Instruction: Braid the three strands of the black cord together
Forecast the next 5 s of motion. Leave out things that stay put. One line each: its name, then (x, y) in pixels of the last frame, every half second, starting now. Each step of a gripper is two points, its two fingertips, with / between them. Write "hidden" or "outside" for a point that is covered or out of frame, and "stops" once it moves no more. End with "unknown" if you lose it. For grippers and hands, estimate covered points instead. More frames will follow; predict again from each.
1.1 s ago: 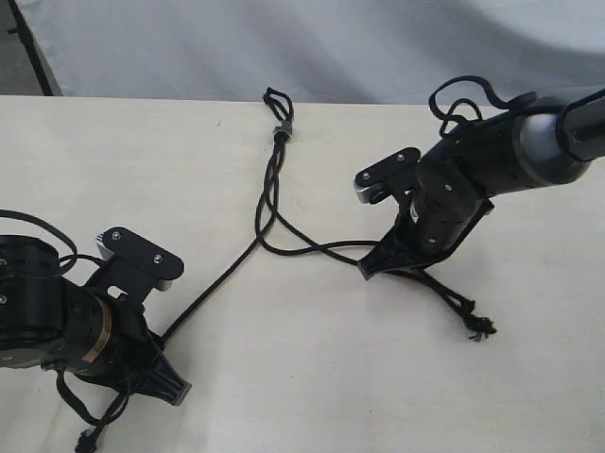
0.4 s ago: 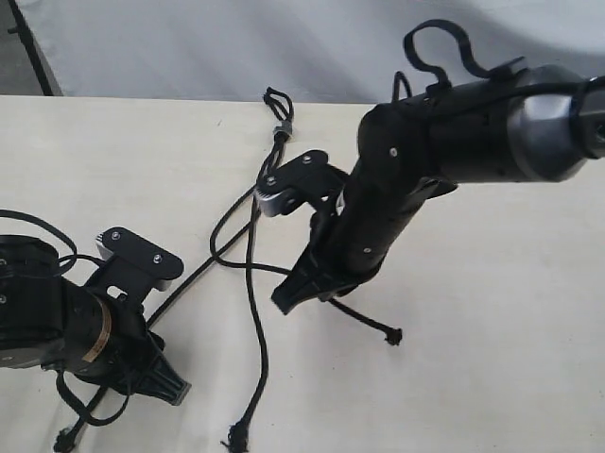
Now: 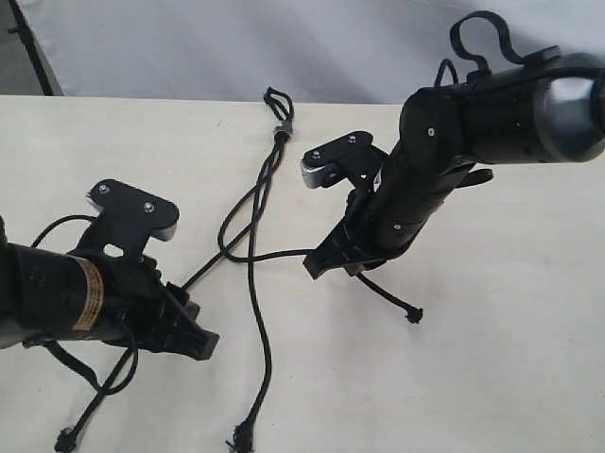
black three-strand cord: (251, 262) (251, 262) (262, 262) (263, 264) (262, 265) (262, 267) (265, 268) (269, 269) (272, 270) (277, 272) (270, 273)
left gripper: (181, 337)/(157, 318) (261, 418)/(236, 405) (238, 429)/(229, 425) (224, 443)/(216, 438) (224, 441)/(216, 436) (225, 438)/(216, 433) (203, 426)/(190, 422) (182, 415)/(164, 410) (169, 405)/(147, 400) (189, 398)/(165, 394) (159, 402)/(150, 397)
right gripper: (349, 274)/(356, 266) (349, 274)/(356, 266) (378, 266)/(386, 260) (383, 295)/(390, 288) (382, 262)/(396, 259) (384, 204)/(409, 207) (383, 200)/(408, 203) (382, 196)/(407, 200) (381, 193)/(405, 197) (380, 193)/(405, 196) (366, 232)/(392, 236)

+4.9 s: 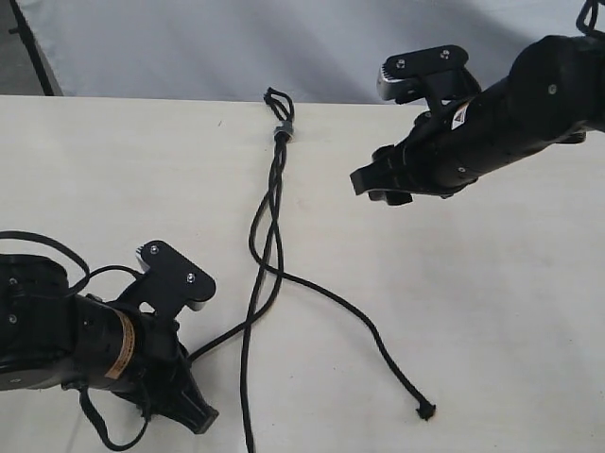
right gripper: (374, 198)/(400, 202) (334, 366)/(362, 371) (299, 421)/(323, 424) (266, 448)/(283, 448) (305, 451)/(316, 451) (356, 451)/(365, 451) (366, 451)/(375, 451) (370, 407)/(380, 404) (376, 348)/(385, 343) (383, 297)/(391, 288) (390, 271)/(398, 262)

